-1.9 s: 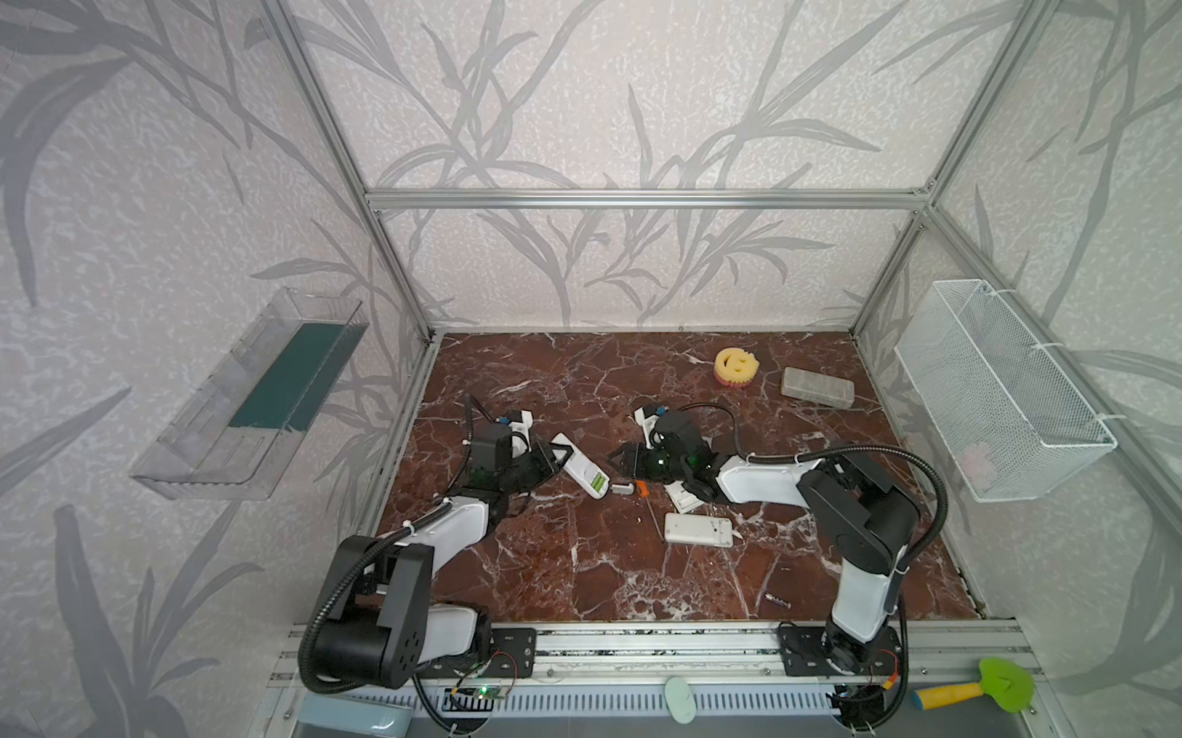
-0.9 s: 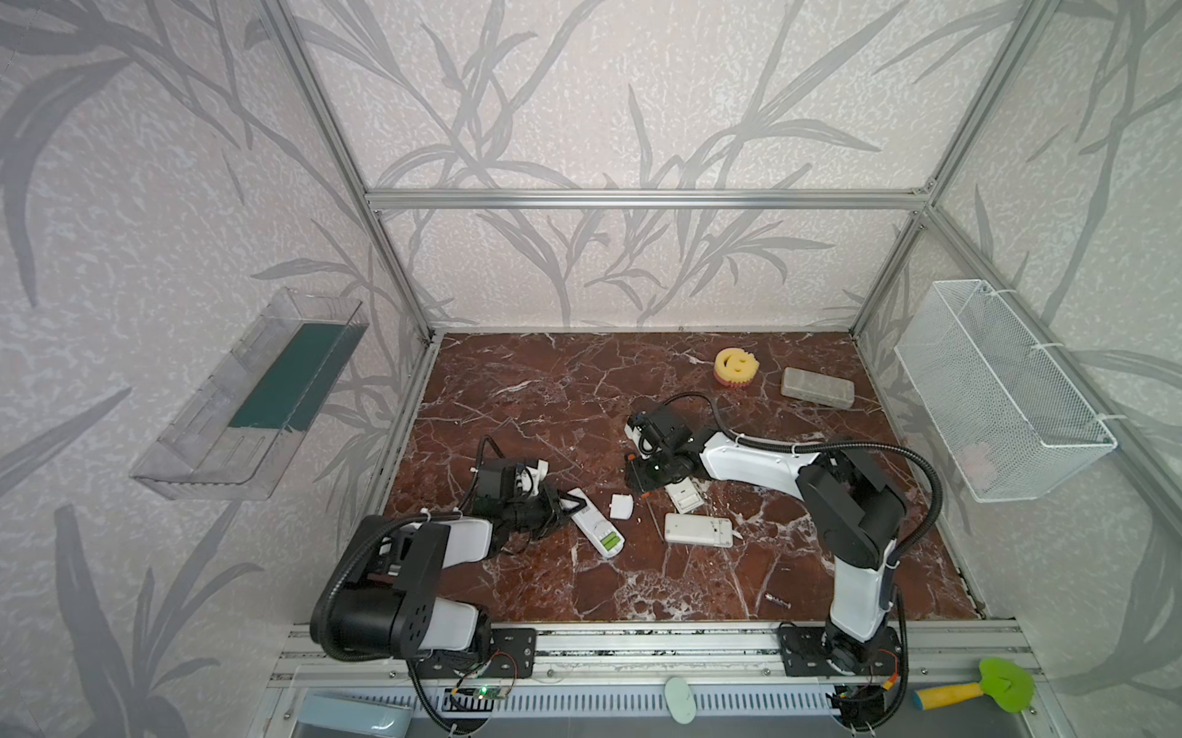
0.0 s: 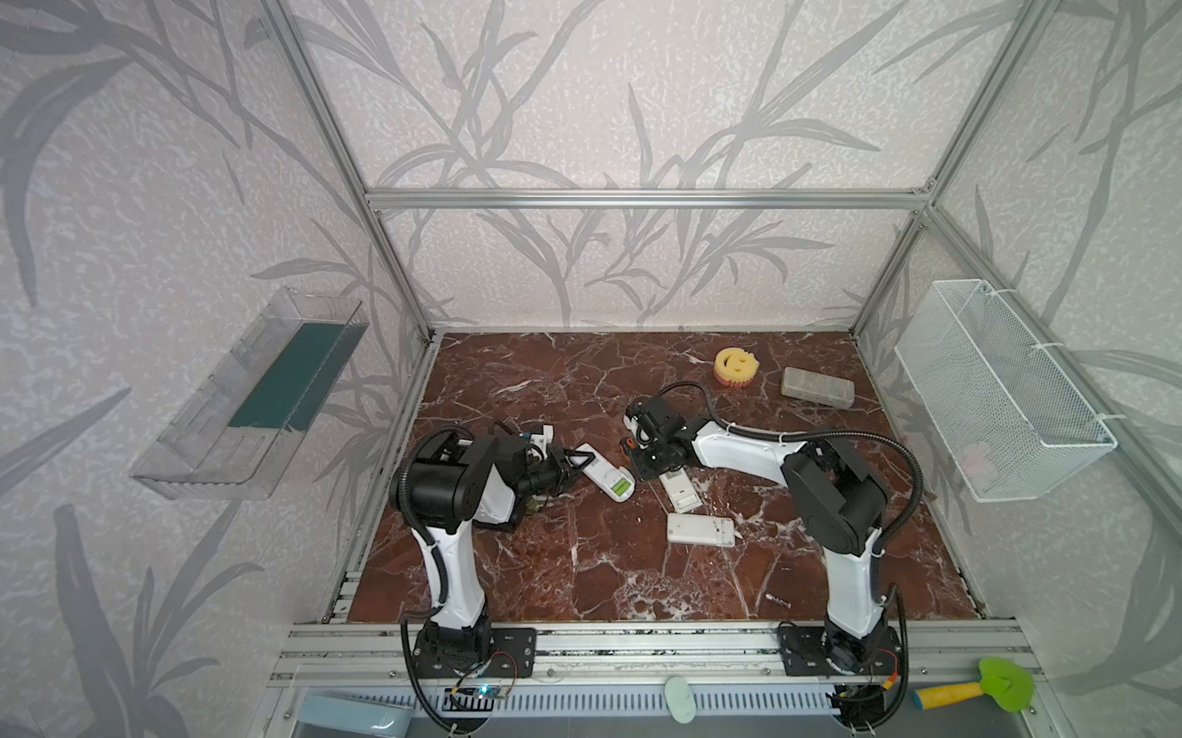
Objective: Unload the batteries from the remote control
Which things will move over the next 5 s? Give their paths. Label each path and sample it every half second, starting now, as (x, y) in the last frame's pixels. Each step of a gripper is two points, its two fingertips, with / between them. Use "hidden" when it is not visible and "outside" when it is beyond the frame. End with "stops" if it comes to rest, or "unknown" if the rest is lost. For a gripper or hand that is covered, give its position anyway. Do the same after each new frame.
white remote control with open battery bay: (604, 472) (598, 500) (595, 508) (592, 517) (591, 518) (591, 518) (590, 518) (589, 516) (588, 515) (605, 507) (609, 506)
orange-handled screwdriver: (641, 472) (641, 472) (641, 464) (641, 456) (640, 447) (638, 439) (636, 440) (633, 454) (630, 469) stops
green battery: (622, 487) (617, 518) (613, 524) stops
green battery: (619, 483) (613, 515) (609, 521) stops
robot's left gripper: (593, 461)/(594, 458) (588, 487)/(589, 484) (568, 504)/(582, 493) (553, 480)/(572, 476) (630, 475)/(647, 484) (640, 470)/(640, 470) (629, 475)/(629, 475) (571, 495)/(591, 493) (570, 534)/(579, 527) (595, 513)/(603, 508) (587, 508)/(597, 502)
robot's right gripper: (634, 468)/(641, 465) (636, 468)/(642, 465) (640, 448)/(647, 445) (635, 454)/(642, 451) (631, 430)/(637, 429) (628, 428)/(637, 427) (620, 425)/(623, 425) (626, 449)/(632, 445) (617, 468)/(623, 464) stops

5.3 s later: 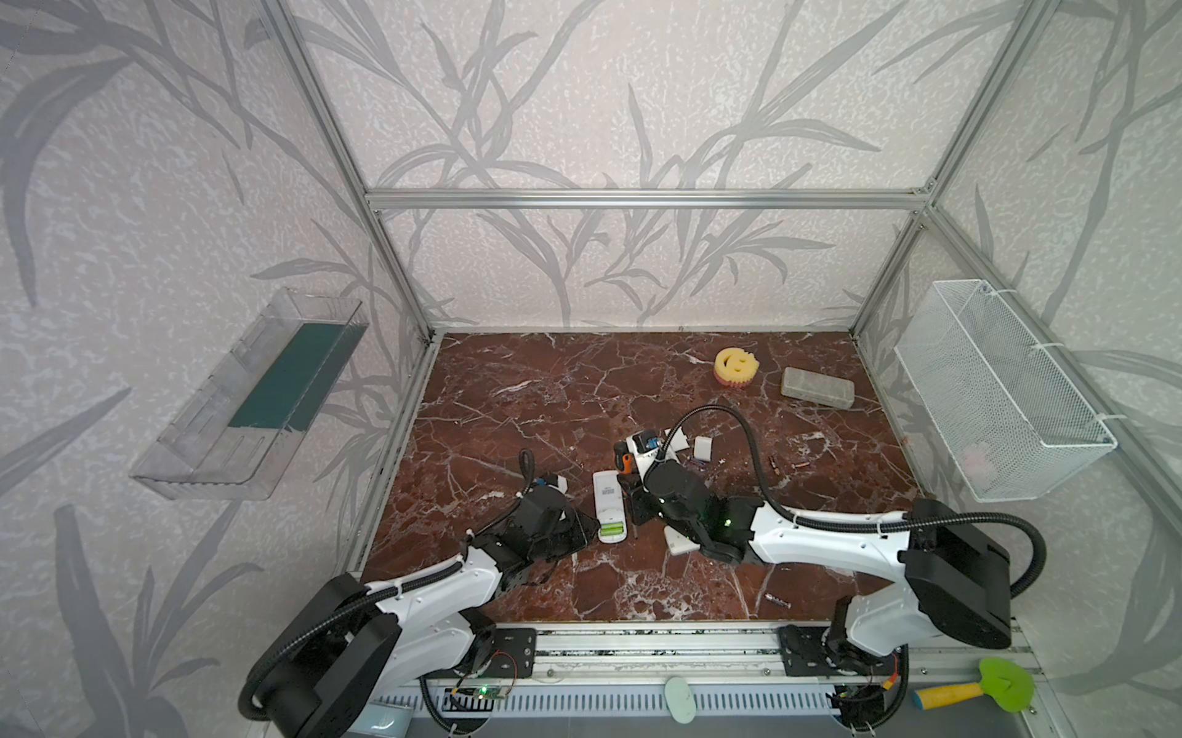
orange-handled screwdriver: (628, 478) (624, 470) (621, 478) (618, 485) (615, 493) (615, 502) (615, 511) (610, 500) (608, 491) stops
robot's left gripper: (593, 528)/(600, 525) (603, 526)/(612, 522) (602, 522)/(611, 517) (600, 520)/(608, 516) (598, 526)/(606, 522) (600, 526)/(608, 522) (604, 524)/(611, 520) (605, 523)/(613, 518) (599, 520)/(611, 514) (605, 535)/(610, 534) (625, 545)/(627, 545)
robot's right gripper: (620, 475)/(626, 472) (616, 466)/(622, 463) (596, 472)/(601, 468) (600, 481)/(605, 476) (604, 487)/(609, 482) (608, 496)/(614, 491) (608, 507)/(614, 502) (603, 489)/(609, 485) (598, 482)/(603, 477) stops

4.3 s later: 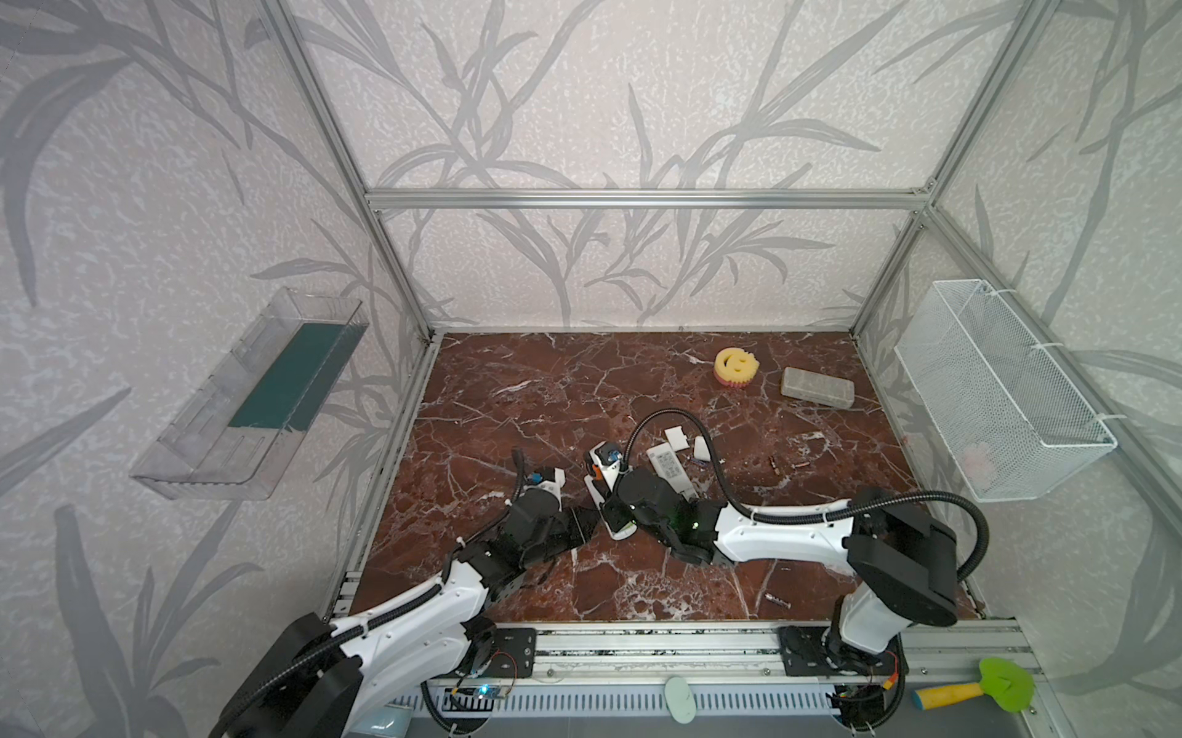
orange-handled screwdriver: (608, 489) (607, 485) (606, 480) (608, 476) (614, 474) (619, 475) (622, 478) (627, 475) (634, 463) (632, 454) (607, 451)
green battery: (626, 530) (625, 529) (625, 528) (625, 526) (627, 524) (632, 529) (640, 540) (648, 548) (657, 552) stops
robot's left gripper: (594, 519)/(600, 516) (618, 546)/(621, 545) (625, 545)/(627, 545) (627, 543)/(632, 542) (625, 542)/(632, 542) (614, 540)/(622, 540) (609, 549)/(617, 548) (619, 540)/(625, 540) (623, 530)/(629, 530) (585, 496)/(593, 495) (574, 500)/(586, 499)
robot's right gripper: (596, 481)/(602, 477) (595, 476)/(601, 472) (594, 471)/(599, 467) (596, 468)/(601, 465) (605, 465)/(609, 462) (608, 466)/(613, 463) (613, 467)/(618, 464) (617, 472)/(621, 469) (638, 449)/(644, 446) (620, 444)/(625, 441) (589, 447)/(594, 444)

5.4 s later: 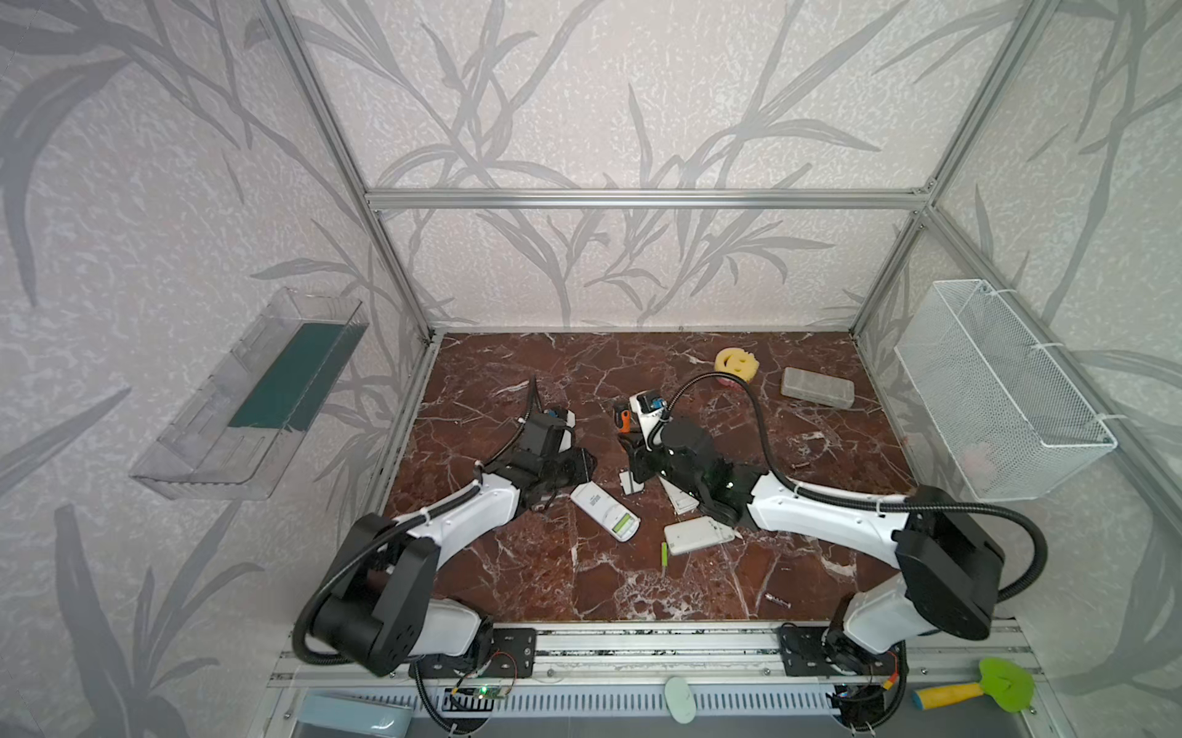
orange-handled screwdriver: (628, 446) (636, 450) (644, 453) (652, 456) (652, 451) (658, 441) (662, 434) (663, 439) (658, 467) (652, 467) (648, 463)
robot's left gripper: (590, 463)/(599, 462) (598, 473)/(608, 471) (591, 488)/(604, 486) (580, 493)/(595, 490) (621, 486)/(636, 494) (645, 481)/(645, 482) (646, 480)/(647, 481) (658, 487)/(658, 488) (581, 481)/(602, 482) (561, 515)/(583, 510) (567, 518)/(588, 512)
robot's right gripper: (621, 436)/(626, 433) (642, 455)/(648, 453) (643, 452)/(649, 450) (649, 440)/(655, 440) (648, 439)/(655, 440) (652, 433)/(658, 434) (664, 423)/(683, 420) (649, 428)/(651, 427) (651, 457)/(659, 455) (645, 453)/(653, 451) (643, 446)/(651, 445)

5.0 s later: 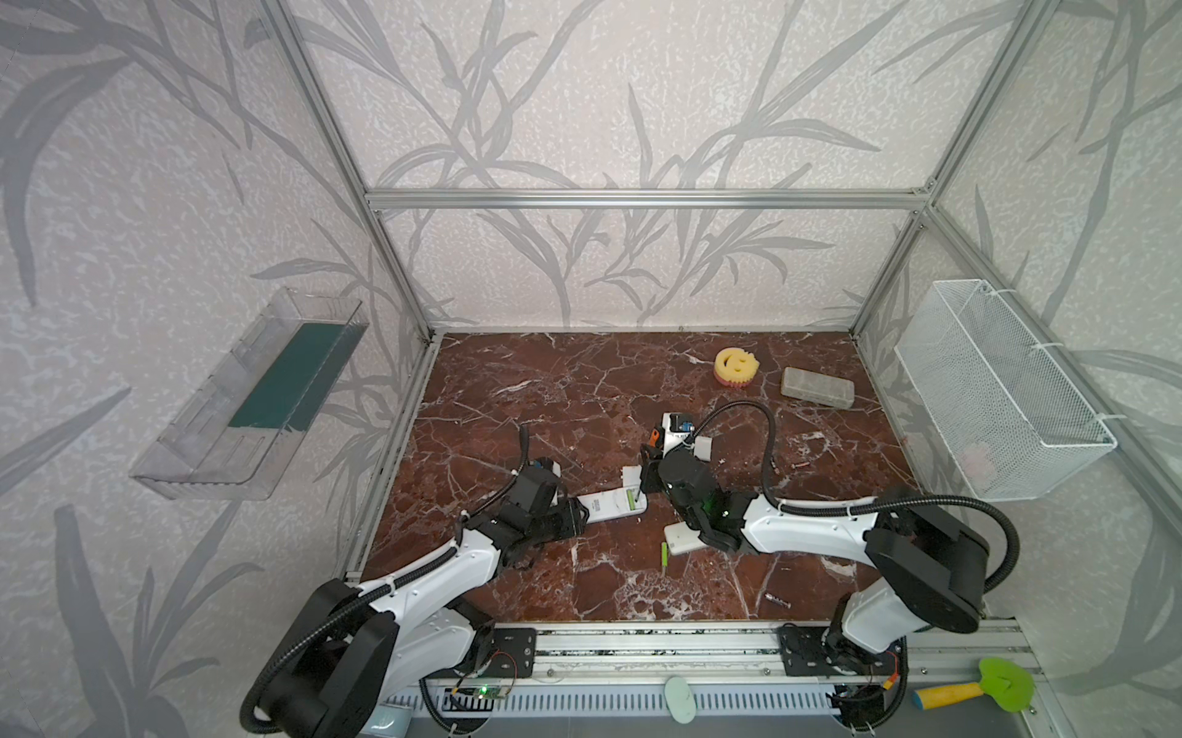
orange-handled screwdriver: (648, 463) (655, 459) (670, 454) (676, 460) (674, 463) (677, 452) (650, 446) (639, 449) (630, 450) stops
robot's right gripper: (643, 446)/(651, 445) (650, 446)/(657, 447) (665, 445)/(670, 449) (668, 454)/(673, 458) (668, 456)/(673, 460) (678, 435)/(683, 438) (635, 429)/(643, 428) (632, 441)/(640, 438) (615, 441)/(623, 437) (616, 452)/(623, 447) (615, 450)/(622, 446)

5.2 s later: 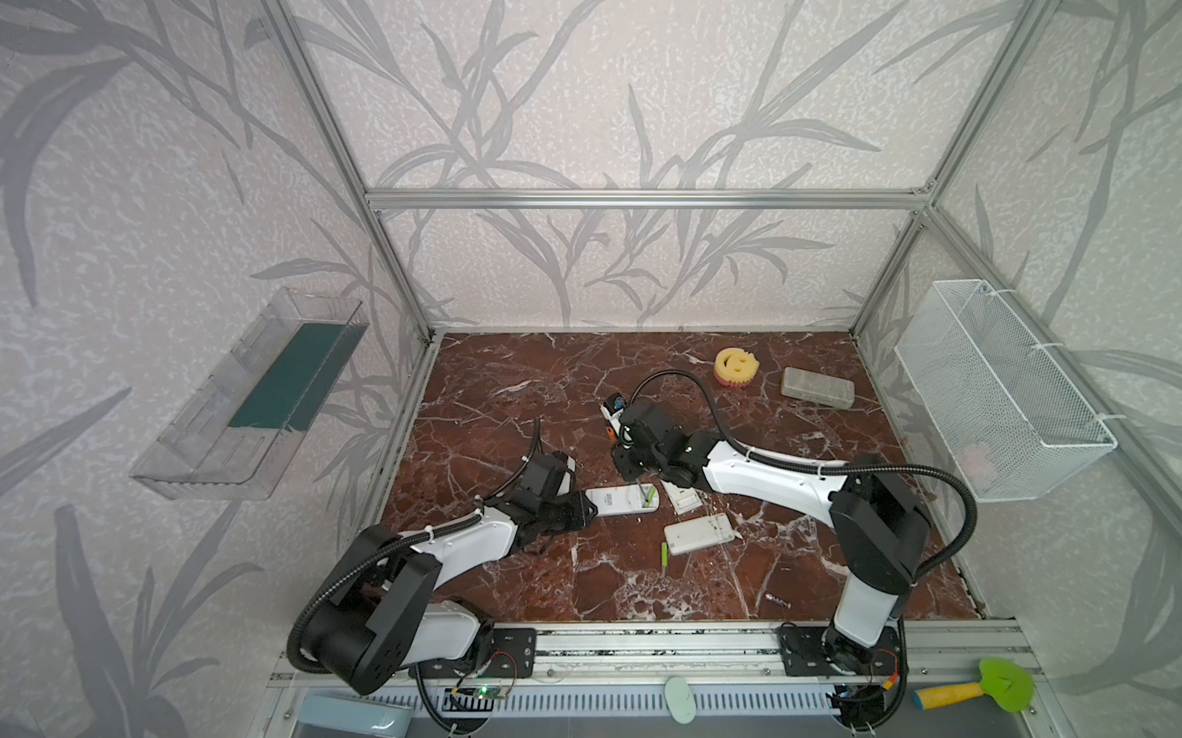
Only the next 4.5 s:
orange-handled screwdriver: (622, 450) (620, 450) (627, 452) (635, 455) (667, 438) (740, 477) (741, 496) stops
green battery: (648, 494) (651, 496) (656, 503) (667, 510) stops
robot's left gripper: (587, 514)/(597, 512) (587, 514)/(597, 512) (586, 514)/(596, 512) (586, 514)/(595, 512) (578, 517)/(591, 514) (561, 486)/(581, 483) (543, 474)/(566, 471) (483, 418)/(528, 412) (451, 449)/(498, 439) (466, 437)/(511, 431)
robot's right gripper: (613, 449)/(620, 444) (609, 449)/(616, 444) (616, 455)/(622, 450) (625, 457)/(632, 451) (653, 446)/(660, 442) (739, 471)/(747, 471) (737, 476)/(757, 474) (773, 424)/(823, 420) (778, 448)/(826, 448) (766, 440)/(811, 438)

